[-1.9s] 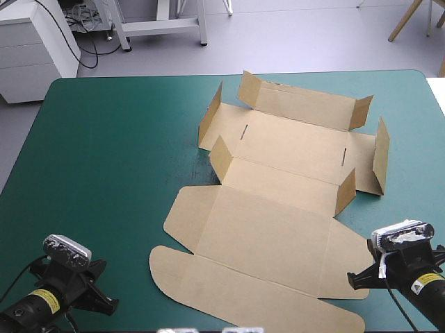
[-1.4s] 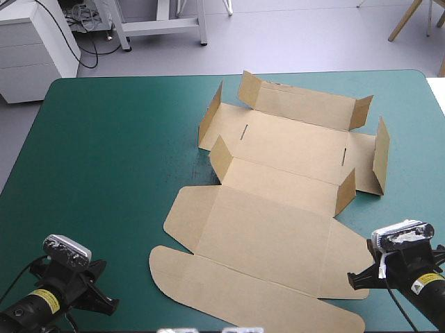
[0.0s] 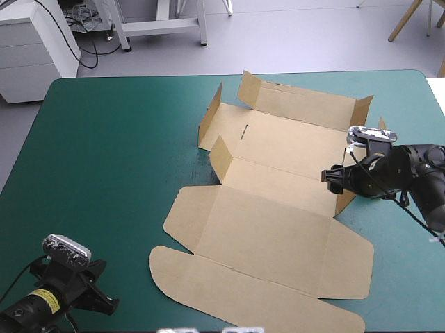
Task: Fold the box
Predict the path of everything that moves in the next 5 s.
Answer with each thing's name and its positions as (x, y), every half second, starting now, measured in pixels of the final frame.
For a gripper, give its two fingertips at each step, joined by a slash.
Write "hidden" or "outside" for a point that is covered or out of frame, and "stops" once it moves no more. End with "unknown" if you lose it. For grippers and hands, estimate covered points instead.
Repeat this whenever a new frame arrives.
brown cardboard box: (276, 205) (276, 205) (276, 205) (285, 202) (276, 195) (244, 195) (229, 204) (229, 214) (229, 224) stops
left gripper: (103, 261)/(106, 263) (103, 261)/(106, 263) (103, 260)/(106, 262) (94, 243)/(98, 246) (89, 229)/(93, 232) (87, 225)/(91, 228) (87, 224)/(91, 227) (87, 222)/(91, 225) (86, 221)/(90, 224) (87, 220)/(91, 223) (91, 221)/(96, 224)
right gripper: (330, 189)/(340, 169) (328, 195)/(362, 199) (339, 196)/(345, 195) (338, 170)/(343, 168) (313, 147)/(317, 143) (269, 136)/(271, 131) (244, 137)/(247, 131) (234, 142)/(239, 135) (224, 148)/(231, 138) (254, 136)/(261, 123) (308, 141)/(315, 125)

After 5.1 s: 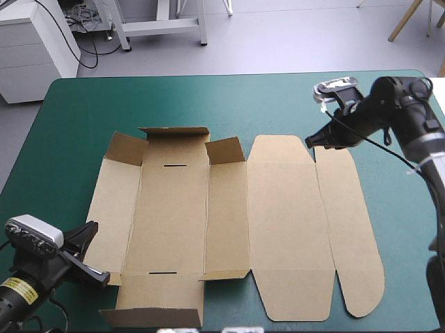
left gripper: (93, 221)/(98, 224) (113, 213)/(116, 217) (105, 197)/(105, 203) (88, 185)/(88, 195) (61, 187)/(62, 204) (50, 195)/(62, 207) (70, 213)/(84, 219) (88, 233)/(102, 237) (92, 237)/(108, 242) (90, 240)/(101, 246) (93, 238)/(102, 244)
right gripper: (327, 146)/(334, 128) (350, 203)/(357, 191) (352, 219)/(358, 210) (353, 226)/(357, 219) stops

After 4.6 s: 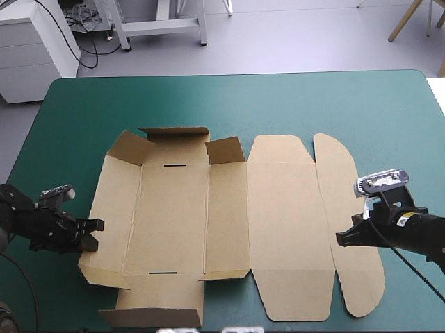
brown cardboard box: (229, 226) (230, 226) (230, 226) (230, 226) (229, 226) (229, 226) (229, 226) (230, 226) (233, 226) (241, 229) (256, 222)
left gripper: (90, 241)/(97, 247) (95, 237)/(103, 243) (100, 234)/(109, 238) (79, 202)/(81, 212) (71, 215)/(71, 225) (88, 232)/(98, 236) (105, 244)/(126, 243) (109, 243)/(125, 243) (118, 242)/(121, 244) (123, 222)/(125, 224) (158, 168)/(161, 172)
right gripper: (353, 223)/(357, 216) (353, 223)/(357, 216) (353, 223)/(357, 216) (353, 223)/(357, 216) (353, 223)/(357, 216) (353, 223)/(357, 216) (353, 223)/(357, 216) (353, 223)/(357, 216) (353, 223)/(357, 216) (353, 219)/(357, 213) (357, 198)/(360, 191)

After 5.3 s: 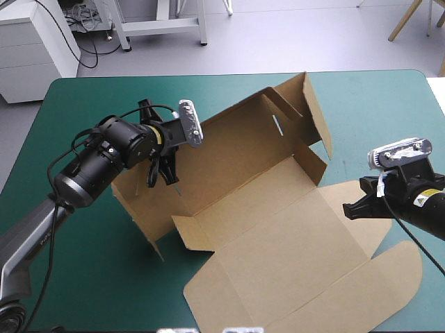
brown cardboard box: (265, 217) (237, 234) (237, 239) (237, 239) (237, 239) (237, 239) (237, 239) (235, 239) stops
left gripper: (179, 137)/(181, 141) (190, 146)/(192, 150) (193, 152)/(195, 155) stops
right gripper: (360, 185)/(362, 179) (360, 184)/(362, 178) (360, 183)/(362, 176) (355, 168)/(357, 161) (336, 151)/(339, 144) (317, 133)/(321, 127) (317, 150)/(321, 143) (317, 176)/(321, 167) (308, 190)/(311, 182) (296, 201)/(298, 194) (282, 212)/(284, 206)

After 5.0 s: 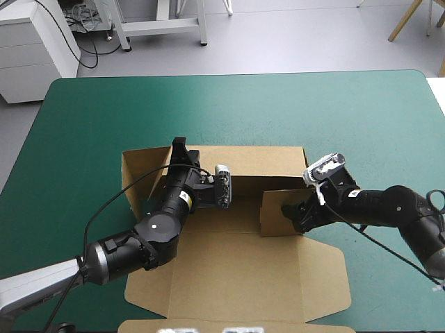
brown cardboard box: (233, 239) (233, 240) (231, 241) (231, 242) (234, 240) (240, 236) (245, 233) (250, 231) stops
left gripper: (193, 152)/(195, 155) (194, 150)/(196, 160) (201, 145)/(199, 186) (215, 170)/(214, 211) (191, 176)/(192, 210) (138, 167)/(139, 189) (85, 158)/(87, 168) (63, 154)/(66, 159) (64, 155)/(67, 160) (61, 156)/(64, 160) (60, 156)/(63, 160)
right gripper: (282, 212)/(284, 206) (292, 202)/(295, 196) (294, 198)/(298, 194) (293, 198)/(297, 194) (296, 193)/(301, 189) (303, 186)/(307, 182) (309, 178)/(314, 175) (303, 167)/(309, 164) (288, 152)/(296, 150) (279, 157)/(296, 148) (300, 150)/(308, 140)

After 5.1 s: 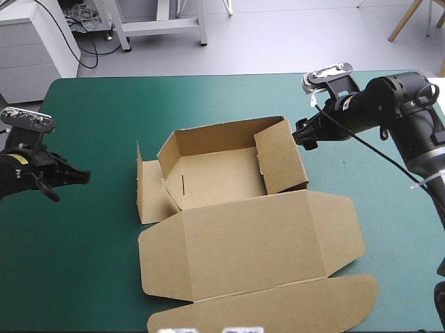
brown cardboard box: (253, 230) (253, 230) (256, 228) (271, 221) (283, 211) (291, 197) (295, 187) (293, 184) (291, 182) (284, 177) (271, 168)
left gripper: (60, 156)/(63, 160) (62, 156)/(65, 160) (64, 155)/(66, 160) (61, 156)/(64, 161) (73, 161)/(75, 165) (110, 173)/(111, 178) (137, 177)/(137, 182) (148, 165)/(149, 170) (160, 153)/(160, 158) (171, 141)/(173, 149) (182, 128)/(186, 142)
right gripper: (306, 148)/(311, 137) (293, 159)/(311, 150) (285, 166)/(311, 159) (302, 155)/(317, 150) (322, 143)/(329, 140) (348, 130)/(355, 128) (363, 122)/(370, 119) (360, 121)/(367, 118) (357, 119)/(364, 116) (347, 114)/(354, 111) (325, 103)/(332, 100)

